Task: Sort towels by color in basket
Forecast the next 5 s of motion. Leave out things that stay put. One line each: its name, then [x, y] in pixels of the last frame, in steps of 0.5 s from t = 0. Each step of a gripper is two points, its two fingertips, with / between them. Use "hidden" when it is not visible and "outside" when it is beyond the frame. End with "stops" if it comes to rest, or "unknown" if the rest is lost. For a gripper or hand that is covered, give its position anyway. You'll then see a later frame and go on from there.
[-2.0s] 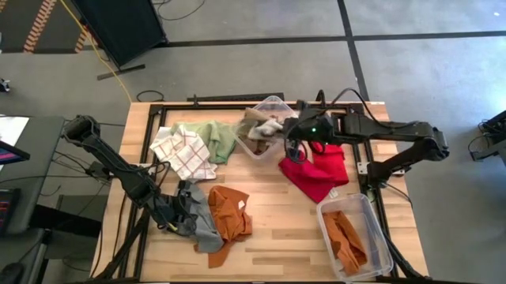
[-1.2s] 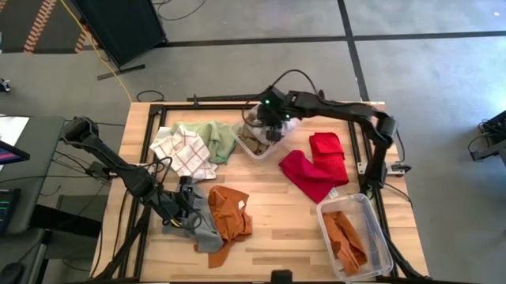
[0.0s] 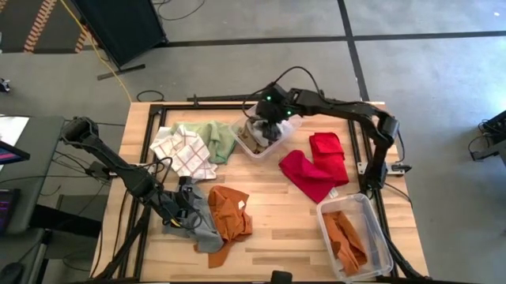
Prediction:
orange cloth with white tag: [227, 222] [227, 222] [227, 222] [227, 222] [227, 223] [234, 219] [255, 203] [275, 187] [311, 204] [342, 225] [334, 228]
dark gray cloth: [197, 218] [197, 218] [197, 218] [197, 218] [197, 218] [199, 217] [203, 216] [208, 216] stops
robot's left gripper: [202, 200]/[200, 210] [202, 201]/[200, 211] [200, 200]/[197, 211] [196, 207]/[194, 217] stops
robot's right gripper: [259, 127]/[261, 119] [252, 140]/[252, 129] [238, 207]/[232, 195] [231, 220]/[225, 202] [232, 225]/[227, 210] [232, 217]/[232, 216] [246, 198]/[246, 197] [284, 183]/[284, 182] [336, 192]/[336, 191] [364, 217]/[364, 216] [342, 227]/[342, 226]

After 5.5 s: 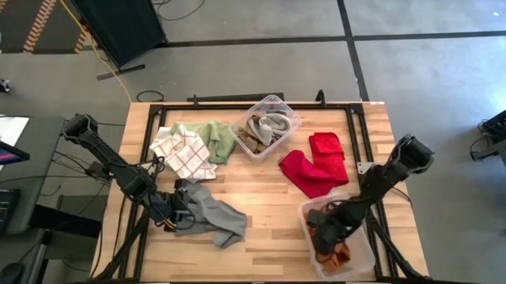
dark gray cloth: [209, 215] [209, 215] [209, 215] [209, 215] [209, 215] [213, 215] [220, 215] [219, 212] [220, 211] [217, 213] [217, 208]
robot's left gripper: [198, 205]/[195, 215] [197, 205]/[195, 216] [197, 207]/[194, 217] [194, 210]/[191, 220] [188, 207]/[186, 217] [199, 211]/[197, 220] [210, 207]/[208, 217] [214, 207]/[212, 217] [219, 207]/[216, 216] stops
robot's right gripper: [319, 234]/[319, 233] [328, 236]/[330, 231] [332, 233]/[337, 224] [325, 222]/[326, 212] [295, 210]/[294, 199] [263, 214]/[260, 202] [246, 224]/[239, 207] [229, 214]/[224, 196] [224, 209]/[220, 190] [216, 216]/[211, 199] [215, 210]/[214, 208]

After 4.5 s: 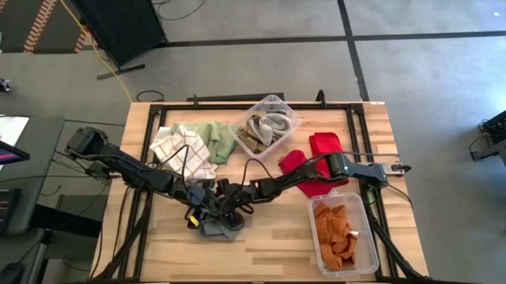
dark gray cloth: [217, 213] [217, 208] [216, 204] [257, 200] [308, 197] [315, 209] [323, 221] [330, 233] stops
robot's left gripper: [221, 208]/[218, 217] [222, 208]/[218, 218] [209, 204]/[205, 214] [207, 203]/[204, 213] [210, 205]/[206, 215] [210, 204]/[207, 214] [213, 202]/[210, 212] [212, 202]/[209, 212] [212, 202]/[209, 212] [209, 193]/[207, 203] [200, 165]/[201, 174]
robot's right gripper: [216, 216]/[211, 199] [215, 210]/[214, 208] [226, 203]/[225, 202] [259, 186]/[259, 185] [322, 187]/[323, 186] [349, 210]/[349, 209] [337, 233]/[337, 231] [330, 242]/[331, 240] [335, 237]/[337, 228] [331, 227]/[333, 215] [308, 207]/[309, 194]

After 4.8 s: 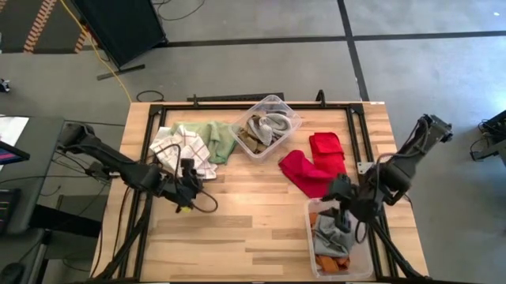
white checkered towel: [185, 155] [188, 156] [190, 158] [192, 160] [194, 163] [201, 164] [218, 161] [225, 157] [223, 162] [220, 181] [219, 200]
robot's left gripper: [205, 176]/[205, 186] [195, 151]/[198, 160] [188, 140]/[194, 147] [194, 145]/[199, 152] [201, 158]/[202, 159] [210, 152]/[210, 152] [216, 145]/[216, 145] [228, 137]/[228, 137] [217, 147]/[217, 147] [212, 167]/[212, 167] [220, 180]/[220, 180]
robot's right gripper: [320, 214]/[321, 201] [292, 201]/[294, 187] [268, 206]/[268, 192] [261, 209]/[261, 195] [259, 209]/[259, 196] [259, 209]/[259, 196] [258, 210]/[258, 196] [258, 207]/[259, 194] [251, 200]/[253, 186] [241, 179]/[244, 166] [235, 187]/[235, 173]

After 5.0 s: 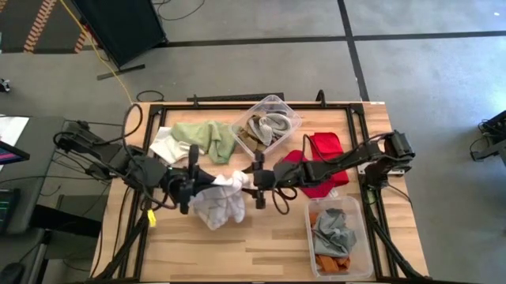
white checkered towel: [219, 200] [226, 196] [229, 196] [232, 197] [232, 198] [232, 200] [232, 202] [229, 199] [236, 174] [248, 136] [266, 113]
robot's left gripper: [220, 180]/[220, 180] [235, 168]/[235, 168] [234, 173]/[234, 173] [231, 180]/[231, 181] [232, 188]/[230, 199] [236, 190]/[232, 209] [232, 197]/[231, 204] [232, 196]/[232, 199] [233, 170]/[233, 173] [242, 126]/[243, 129] [262, 98]/[262, 101]
robot's right gripper: [235, 187]/[235, 173] [236, 196]/[234, 182] [245, 201]/[244, 188] [249, 203]/[249, 190] [248, 203]/[248, 190] [248, 202]/[248, 189] [248, 202]/[248, 189] [251, 206]/[250, 193] [261, 215]/[261, 202] [261, 213]/[263, 200] [260, 211]/[262, 198]

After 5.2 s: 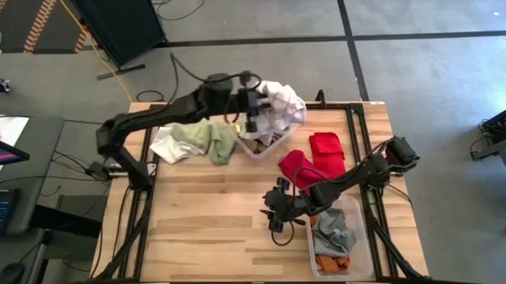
white checkered towel: [274, 110] [269, 116] [264, 123] [262, 128] [261, 129] [257, 129] stops
robot's left gripper: [272, 97]/[272, 100] [265, 98]/[266, 101] [256, 115]/[257, 118] [256, 121]/[257, 124] [260, 122]/[261, 131] [260, 124]/[261, 134] [250, 118]/[250, 129] [217, 119]/[218, 131] [206, 139]/[207, 149] [213, 134]/[216, 143] [205, 124]/[212, 135]
robot's right gripper: [260, 211]/[263, 199] [264, 219]/[266, 206] [266, 214]/[269, 201] [266, 173]/[274, 161] [269, 135]/[278, 126] [258, 123]/[265, 113] [259, 129]/[265, 120] [261, 128]/[267, 119] [260, 124]/[267, 114] [257, 137]/[263, 126] [257, 150]/[261, 138]

